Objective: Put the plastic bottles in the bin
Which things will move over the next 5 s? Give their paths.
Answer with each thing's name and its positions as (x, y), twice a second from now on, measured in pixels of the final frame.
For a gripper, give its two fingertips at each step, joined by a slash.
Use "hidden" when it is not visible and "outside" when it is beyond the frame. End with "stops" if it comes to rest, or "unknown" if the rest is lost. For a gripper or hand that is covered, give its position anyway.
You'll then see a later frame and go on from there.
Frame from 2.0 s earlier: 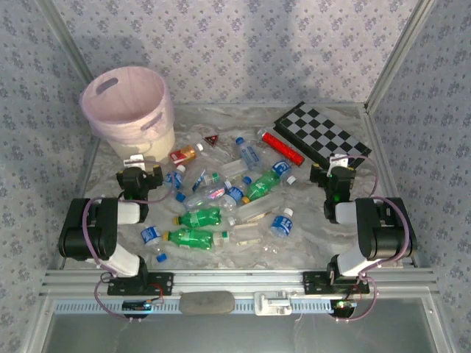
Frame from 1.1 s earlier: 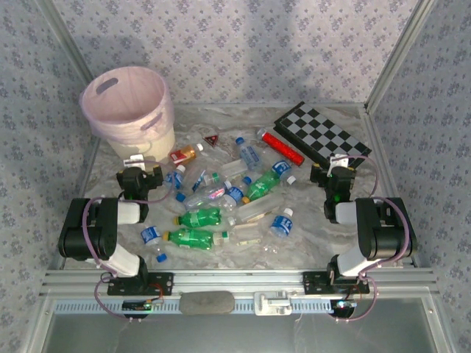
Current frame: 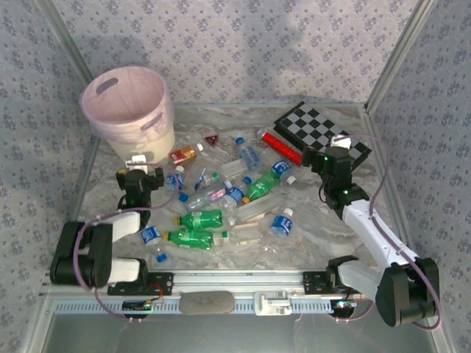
clear bottle with blue label and white cap: (279, 230) (279, 230) (279, 230) (282, 213) (286, 196) (278, 181) (264, 168) (257, 162) (256, 161) (204, 135) (147, 96)
robot's left gripper: (127, 170)/(153, 166) (147, 167)/(170, 158) (178, 171)/(201, 163) (182, 169)/(206, 162) (190, 161)/(213, 156) (217, 155)/(236, 156) (246, 160)/(261, 166) (253, 167)/(265, 172) (251, 166)/(260, 169) (211, 149)/(223, 150) (131, 101)/(147, 97)
robot's right gripper: (311, 149)/(338, 156) (280, 188)/(305, 197) (279, 217)/(300, 230) (280, 220)/(295, 231) (283, 204)/(296, 212) (272, 152)/(285, 158) (258, 146)/(270, 151) (256, 147)/(268, 152) (253, 145)/(273, 153) (267, 148)/(287, 157) (256, 161)/(277, 168)

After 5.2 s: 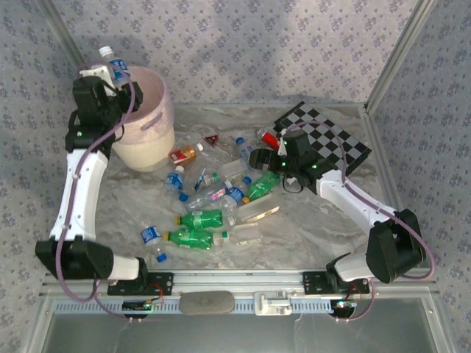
clear bottle with blue label and white cap: (122, 78) (128, 95) (132, 105) hidden hidden hidden hidden hidden hidden hidden hidden
clear bottle with blue label and blue cap: (152, 239) (152, 239) (152, 239) (152, 239) (152, 239) (152, 239) (152, 238) (140, 206) (128, 173) (117, 118) (118, 88)
robot's left gripper: (118, 92)/(134, 87) (116, 97)/(132, 91) (108, 98)/(135, 89) (118, 135)/(146, 124) (136, 203)/(161, 188) (134, 240)/(157, 223) (143, 238)/(160, 227) (144, 234)/(156, 226) (120, 192)/(133, 183) (99, 117)/(114, 109) (104, 72)/(122, 68)
robot's right gripper: (252, 159)/(274, 164) (249, 160)/(271, 164) (248, 158)/(270, 162) (247, 159)/(269, 163) (245, 162)/(266, 166) (246, 163)/(267, 168) (246, 165)/(266, 170) stops

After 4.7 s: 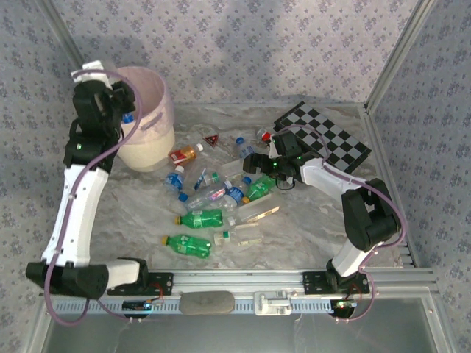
clear bottle with blue label and white cap: (280, 167) (280, 167) (280, 167) (280, 167) (280, 167) (280, 167) (280, 166) (280, 164) (278, 162) (268, 158) (259, 154)
robot's left gripper: (102, 88)/(120, 82) (108, 79)/(124, 76) (112, 93)/(131, 88) (111, 90)/(137, 82) (166, 105)/(194, 105) (204, 147)/(228, 145) (208, 164)/(230, 158) (208, 164)/(230, 157) (214, 161)/(235, 155) (240, 163)/(259, 163) (243, 160)/(262, 161)
robot's right gripper: (246, 167)/(267, 172) (249, 167)/(270, 172) (252, 166)/(273, 172) (256, 168)/(278, 172) (264, 162)/(286, 158) (265, 163)/(284, 155) (267, 166)/(283, 158) (268, 168)/(281, 161) (272, 151)/(284, 148) (263, 136)/(274, 139) (243, 141)/(251, 145)

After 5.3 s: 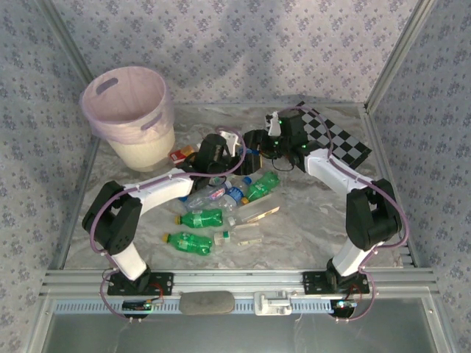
clear bottle with blue label and white cap: (253, 152) (234, 144) (215, 136) (186, 123) (142, 105) hidden hidden hidden hidden hidden hidden
robot's left gripper: (245, 159)/(260, 160) (244, 159)/(256, 159) (221, 157)/(234, 155) (179, 119)/(194, 117) (123, 103)/(140, 98) (122, 108)/(138, 102) (116, 104)/(143, 94) (146, 96)/(174, 92) (195, 141)/(219, 140) (207, 164)/(230, 162) (210, 162)/(232, 159)
robot's right gripper: (242, 142)/(250, 147) (239, 139)/(252, 147) (254, 131)/(268, 141) (251, 137)/(267, 147) (245, 144)/(261, 152) (240, 145)/(258, 150) (240, 142)/(259, 147) (241, 143)/(262, 146) (244, 143)/(265, 144) (244, 147)/(264, 148) (248, 147)/(260, 148)

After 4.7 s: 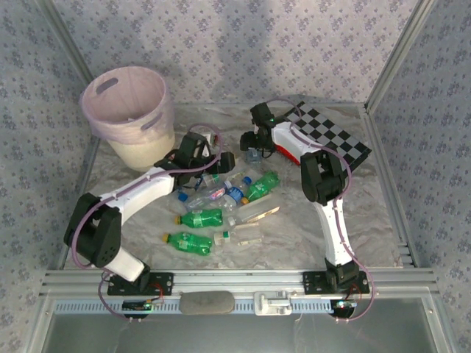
pale blue bottle with blue cap: (253, 149) (258, 146) (260, 136) (251, 137) (248, 141) (246, 142) (236, 138) (201, 106) (155, 83) (121, 85) hidden
robot's left gripper: (208, 163)/(231, 160) (212, 161)/(234, 159) (223, 158)/(242, 156) (237, 157)/(255, 157) (242, 157)/(255, 158) (243, 157)/(254, 157) (234, 154)/(245, 154) (209, 122)/(221, 123) (149, 99)/(164, 97) (117, 103)/(133, 98) (118, 108)/(139, 102)
robot's right gripper: (246, 148)/(263, 148) (250, 147)/(261, 148) (256, 130)/(264, 134) (247, 130)/(254, 136) (243, 138)/(250, 143) (243, 136)/(254, 143) (265, 127)/(277, 136) (260, 136)/(277, 147) (252, 142)/(270, 152) stops

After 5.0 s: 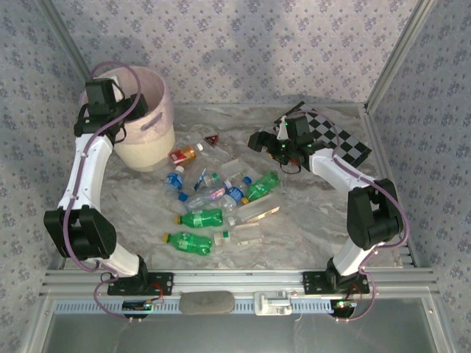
green bottle with yellow cap: (261, 186) (261, 186) (261, 186) (261, 186) (261, 186) (260, 185) (259, 183) (264, 168) (255, 160) (253, 161) (251, 162)
robot's left gripper: (118, 108)/(139, 102) (117, 108)/(142, 100) (135, 96)/(162, 90) (195, 125)/(220, 126) (209, 148)/(232, 148) (210, 150)/(234, 149) (209, 149)/(233, 149) (219, 152)/(241, 154) (235, 165)/(253, 169) (244, 163)/(256, 166) (246, 166)/(256, 168)
robot's right gripper: (250, 144)/(268, 153) (250, 144)/(268, 154) (258, 155)/(279, 163) (262, 176)/(284, 185) (260, 174)/(280, 184) (260, 172)/(276, 182) (262, 169)/(273, 177) (267, 153)/(277, 160) (254, 141)/(264, 146) (250, 144)/(260, 149) (249, 145)/(259, 149)

